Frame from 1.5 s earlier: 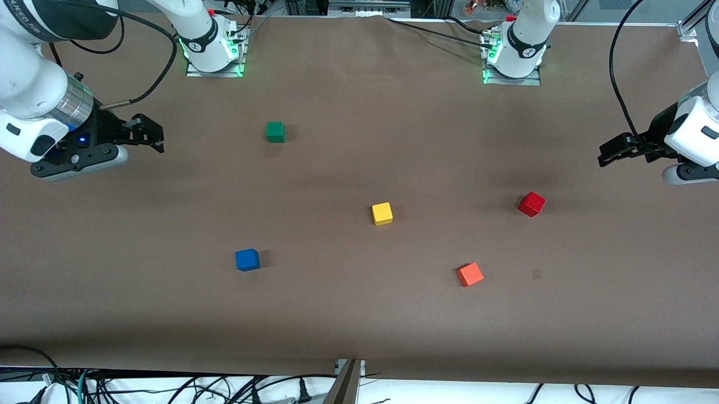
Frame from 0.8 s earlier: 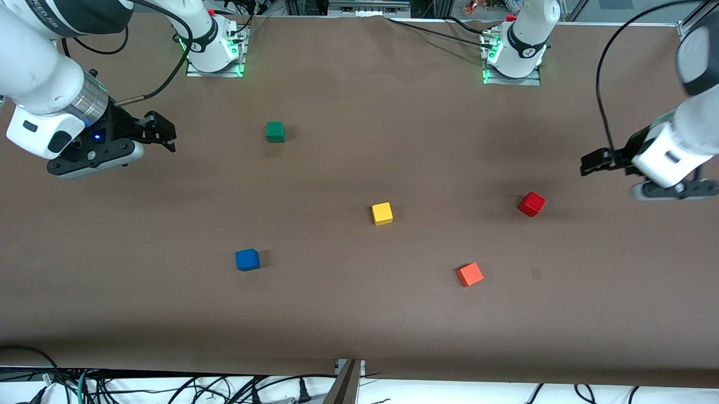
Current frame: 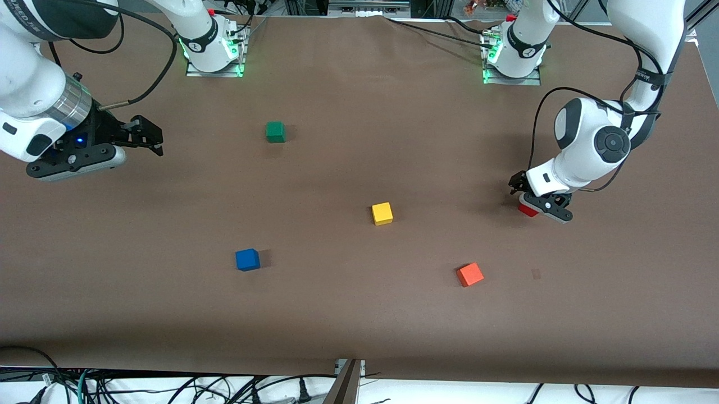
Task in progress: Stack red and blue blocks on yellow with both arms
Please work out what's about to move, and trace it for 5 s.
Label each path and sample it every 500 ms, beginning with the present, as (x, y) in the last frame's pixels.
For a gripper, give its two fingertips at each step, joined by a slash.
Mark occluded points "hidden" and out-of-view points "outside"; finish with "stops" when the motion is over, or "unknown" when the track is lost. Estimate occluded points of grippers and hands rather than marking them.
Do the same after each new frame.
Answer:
red block: (531, 204) (531, 204) (530, 204) (494, 202) (461, 200) hidden hidden (384, 200) hidden (384, 205) hidden
robot's left gripper: (514, 193)/(542, 206) (520, 200)/(547, 216) (524, 203)/(545, 216) (517, 206)/(533, 214) (447, 198)/(466, 199) (376, 194)/(394, 193) (369, 195)/(387, 193) (378, 205)/(396, 202) (377, 210)/(394, 207) stops
robot's right gripper: (115, 164)/(159, 153) (115, 164)/(159, 153) (115, 164)/(159, 153) (115, 164)/(159, 153) (115, 164)/(159, 153) (117, 166)/(161, 155) (117, 167)/(161, 157) (115, 169)/(159, 159) (114, 171)/(157, 162) (112, 173)/(154, 164) (113, 177)/(156, 167)

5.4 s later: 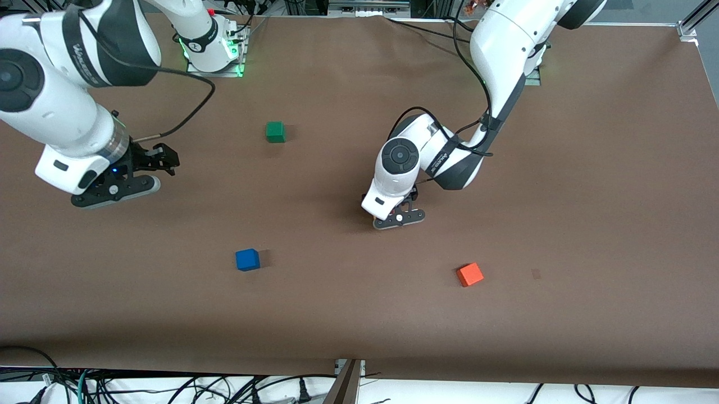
blue block: (247, 259) (247, 259) (247, 259) (247, 259) (249, 258) (267, 237) hidden hidden hidden hidden hidden
robot's left gripper: (373, 207)/(400, 202) (460, 223)/(499, 215) (604, 200)/(653, 194) (623, 186)/(668, 183) (617, 187)/(660, 184) (624, 187)/(670, 184) stops
robot's right gripper: (127, 184)/(170, 173) (145, 199)/(184, 189) (198, 247)/(231, 237) (229, 271)/(259, 262) (239, 270)/(257, 265) (264, 242)/(283, 240) (335, 205)/(355, 204) (368, 199)/(387, 198) (371, 210)/(390, 208) (374, 213)/(393, 211) (365, 212)/(396, 208)

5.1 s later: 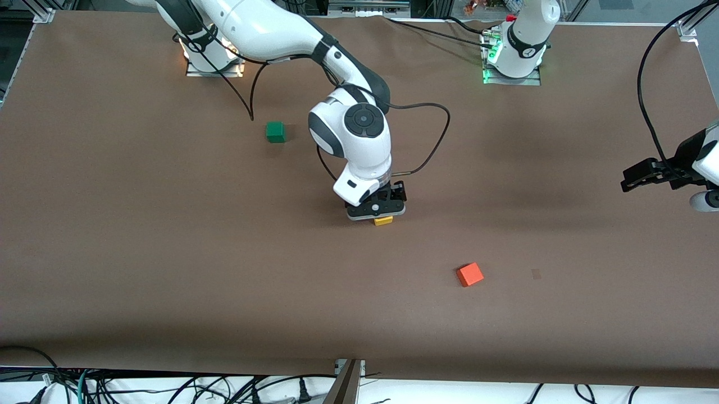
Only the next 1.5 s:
robot's right gripper: (360, 210)/(393, 207) (278, 209)/(318, 208) (174, 168)/(216, 169) (131, 133)/(175, 133)

